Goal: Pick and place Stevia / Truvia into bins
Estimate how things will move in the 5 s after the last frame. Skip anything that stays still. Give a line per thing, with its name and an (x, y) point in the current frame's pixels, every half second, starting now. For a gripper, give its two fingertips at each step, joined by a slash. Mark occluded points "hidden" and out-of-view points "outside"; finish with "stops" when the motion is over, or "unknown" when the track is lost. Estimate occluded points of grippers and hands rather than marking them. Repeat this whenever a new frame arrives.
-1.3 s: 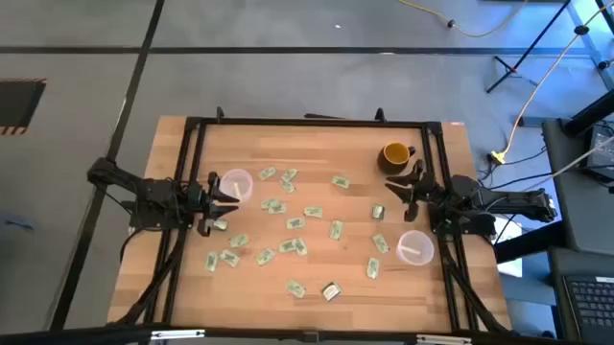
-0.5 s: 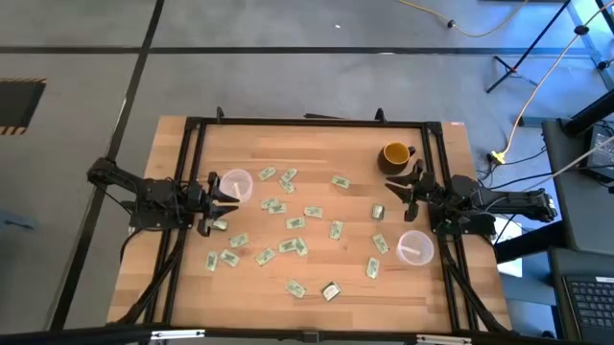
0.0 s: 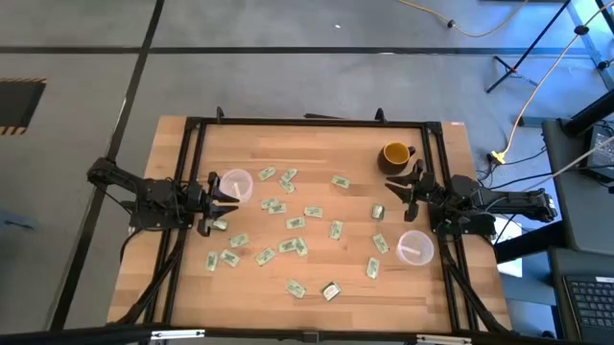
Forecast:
robot's right gripper: (385, 184)/(387, 179) (385, 184)/(387, 179) (385, 184)/(387, 179) (385, 184)/(387, 179) (385, 184)/(387, 178) (385, 184)/(387, 179) (385, 184)/(387, 179) (386, 185)/(387, 180) (380, 190)/(380, 188) (381, 204)/(383, 202) (379, 210)/(384, 204)

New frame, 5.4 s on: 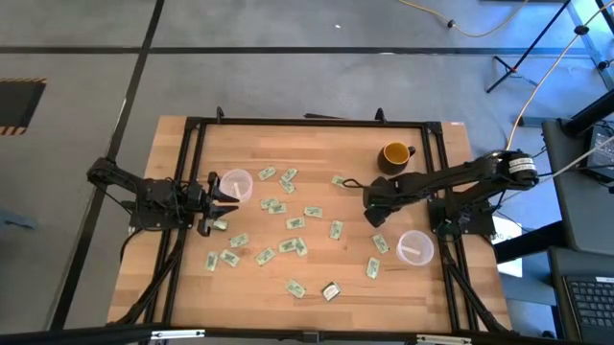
robot's right gripper: (382, 208)/(387, 204) (382, 212)/(387, 208) (383, 214)/(387, 210) (384, 212)/(385, 211) (379, 206)/(379, 206) (377, 209)/(377, 209) (409, 232)/(409, 232) (419, 240)/(419, 240) (416, 246)/(416, 246) (410, 245)/(415, 242) (383, 221)/(387, 216)

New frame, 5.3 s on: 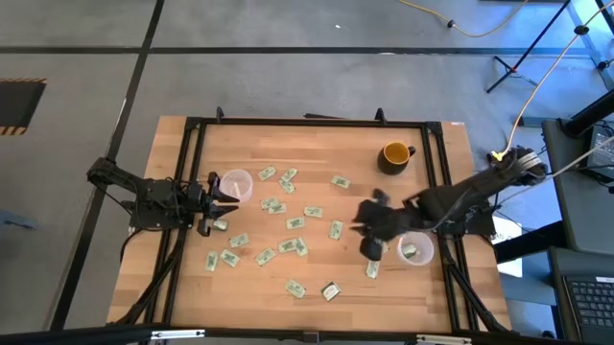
robot's left gripper: (240, 202)/(239, 207) (237, 210)/(235, 217) (245, 233)/(242, 242) (214, 255)/(216, 260) (211, 253)/(214, 259) (211, 255)/(213, 258) (212, 257)/(212, 257) (236, 232)/(236, 232) (245, 189)/(245, 189) (239, 182)/(239, 182) (236, 179)/(237, 180)
robot's right gripper: (348, 231)/(349, 224) (344, 221)/(344, 215) (345, 216)/(345, 209) stops

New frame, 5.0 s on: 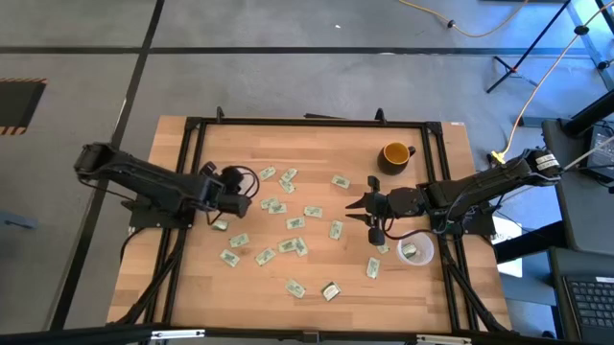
robot's left gripper: (236, 179)/(237, 180) (235, 181)/(237, 183) (249, 204)/(250, 207) (250, 233)/(250, 237) (245, 237)/(246, 243) (244, 239)/(244, 241) (243, 238)/(243, 238) (250, 208)/(250, 208) (243, 184)/(243, 185) (238, 187)/(239, 188) (236, 185)/(237, 187)

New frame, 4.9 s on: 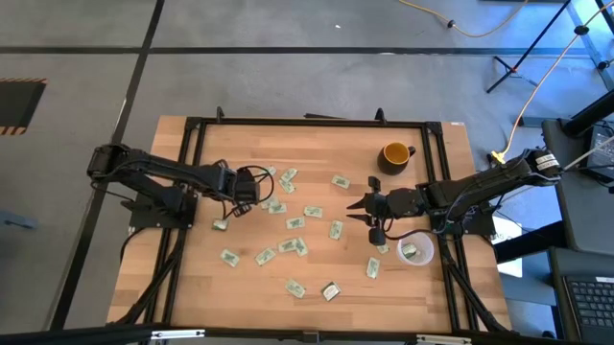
robot's left gripper: (236, 186)/(237, 187) (247, 179)/(249, 183) (262, 159)/(265, 163) (269, 170)/(271, 174) (270, 174)/(271, 177) (270, 175)/(270, 175) (268, 167)/(268, 167) (245, 185)/(245, 185) (237, 192)/(238, 193) (242, 190)/(243, 192) (253, 223)/(252, 226)

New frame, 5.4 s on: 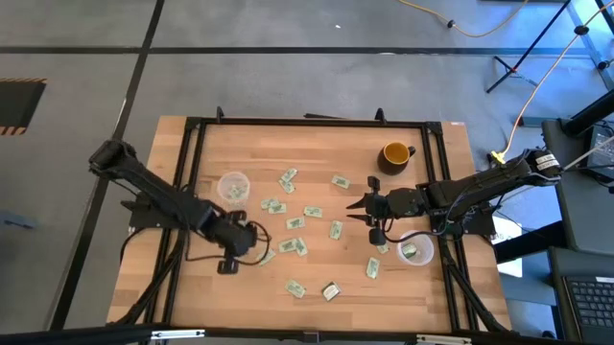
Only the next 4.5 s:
robot's left gripper: (246, 249)/(246, 252) (233, 257)/(233, 260) (233, 251)/(233, 260) (234, 253)/(234, 262) (231, 257)/(230, 264) (230, 259)/(230, 262) (229, 250)/(229, 250) (237, 199)/(238, 201) (236, 189)/(236, 191) (235, 184)/(237, 189)

